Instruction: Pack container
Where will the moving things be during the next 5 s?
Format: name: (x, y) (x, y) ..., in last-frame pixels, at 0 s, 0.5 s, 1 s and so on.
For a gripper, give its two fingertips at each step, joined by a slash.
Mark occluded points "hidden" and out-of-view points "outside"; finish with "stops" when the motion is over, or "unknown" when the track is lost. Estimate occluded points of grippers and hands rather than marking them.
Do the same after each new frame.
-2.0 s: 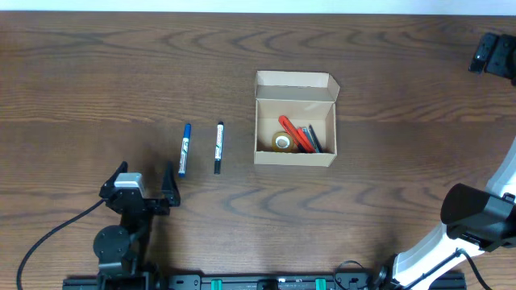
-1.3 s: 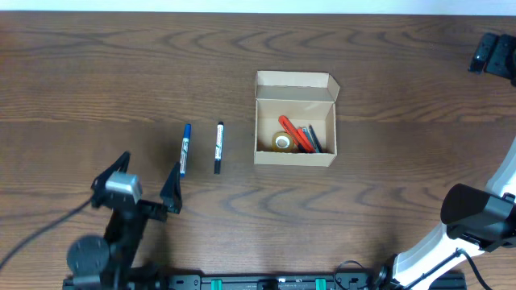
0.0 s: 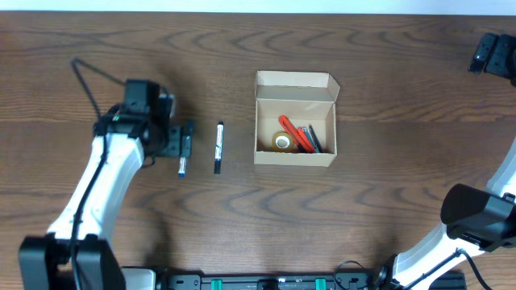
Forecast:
blue-capped white marker: (185, 150) (185, 150) (185, 150) (185, 150) (185, 150) (185, 150) (185, 150) (185, 150) (189, 150) (201, 131) (227, 84)
robot's left gripper: (149, 143)/(186, 145) (145, 124)/(183, 126) (156, 130)/(192, 131) (160, 147)/(195, 148) (157, 144)/(192, 144) (161, 148)/(196, 150) (165, 152)/(199, 153) (174, 153)/(204, 153) (185, 153)/(192, 153) (188, 154)/(189, 154) (215, 92)/(216, 92)

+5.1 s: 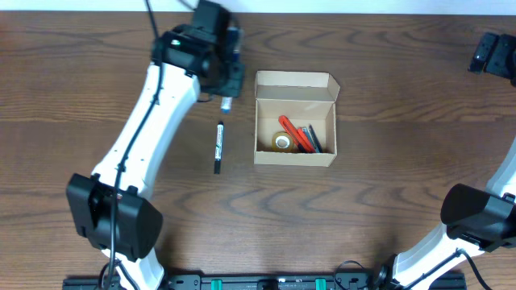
blue-capped white marker: (232, 74) (291, 109) (294, 130) (293, 131) (288, 124) (288, 121) (287, 125) (285, 129) (277, 132) stops
robot's left gripper: (230, 84)/(231, 84) (288, 111)/(289, 112) (293, 132)/(294, 132) (295, 134)/(295, 134) (287, 120)/(288, 121) (286, 122)/(287, 122) (285, 129)/(286, 129) (281, 128)/(289, 133) (283, 122)/(291, 128) (238, 83)/(252, 89) (188, 78)/(203, 79)

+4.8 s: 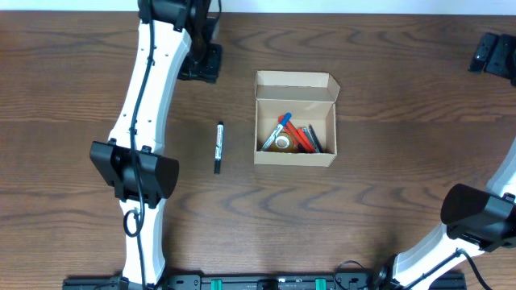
black-capped white marker: (218, 147) (218, 147) (218, 147) (218, 147) (218, 147) (218, 147) (218, 147) (218, 147) (219, 147) (220, 140) (222, 105)
robot's left gripper: (193, 78)/(210, 81) (201, 98)/(216, 100) (199, 107)/(214, 109) (200, 131)/(215, 132) (201, 156)/(218, 157) (208, 141)/(224, 143) (209, 149)/(225, 151) (212, 147)/(228, 148) (212, 151)/(227, 152) (219, 152)/(220, 153) (220, 121)/(221, 121)

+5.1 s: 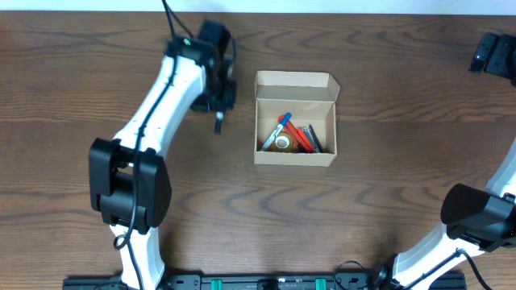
black-capped white marker: (223, 100) (263, 83) (285, 98) (292, 113) (293, 125) (293, 126) (294, 127) (294, 129) (294, 135) (291, 136) (285, 134)
robot's left gripper: (220, 108)/(221, 108) (259, 87)/(260, 87) (292, 105)/(293, 106) (283, 123)/(284, 124) (292, 128)/(292, 129) (293, 133)/(294, 133) (293, 130)/(294, 131) (292, 129)/(292, 130) (289, 134)/(291, 136) (287, 132)/(293, 138) (289, 107)/(295, 112)

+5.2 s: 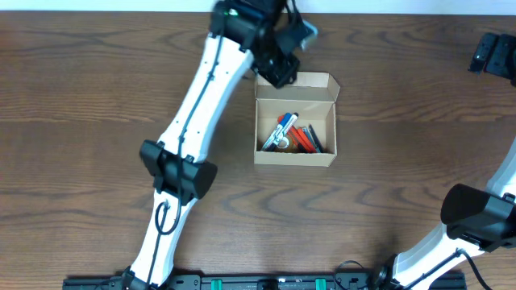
robot's left gripper: (283, 72)/(290, 78) (188, 41)/(189, 41) (192, 82)/(193, 82) (209, 94)/(209, 94) (240, 107)/(240, 107) (240, 105)/(241, 105) (247, 110)/(247, 110) (252, 110)/(253, 110) (254, 107)/(255, 107) (249, 102)/(250, 102) (251, 99)/(252, 99)
robot's right gripper: (478, 62)/outside (470, 43)/outside (460, 64)/(462, 64) (407, 83)/(407, 83) (376, 79)/(376, 79) (355, 99)/(355, 99) (336, 97)/(336, 97) (326, 93)/(326, 93) (325, 89)/(325, 89) (336, 86)/(336, 86) (335, 85)/(335, 85)

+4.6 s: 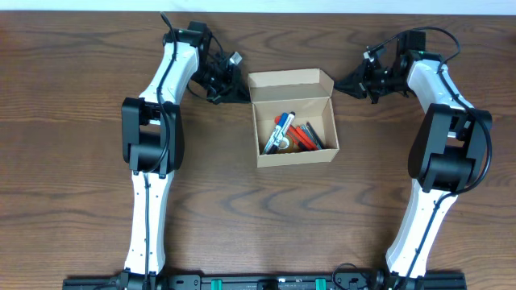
cardboard box with hinged lid: (293, 118) (294, 117) (291, 112) (288, 111) stops
robot's left gripper: (250, 100)/(250, 100) (252, 99)/(252, 99) (254, 97)/(254, 97) (255, 98)/(255, 97) (249, 103)/(249, 102) (250, 102)/(251, 101) (251, 101)/(251, 101) (250, 102)/(251, 101) (250, 102)/(251, 102) (248, 96)/(248, 96) (247, 88)/(247, 88)
robot's right gripper: (336, 86)/(336, 86) (333, 84)/(333, 84) (325, 78)/(325, 78) (327, 88)/(327, 88) (326, 87)/(326, 87) (324, 79)/(324, 79) (326, 86)/(326, 86) (320, 81)/(320, 81) (309, 93)/(309, 93) (314, 82)/(314, 82) (319, 73)/(319, 73)

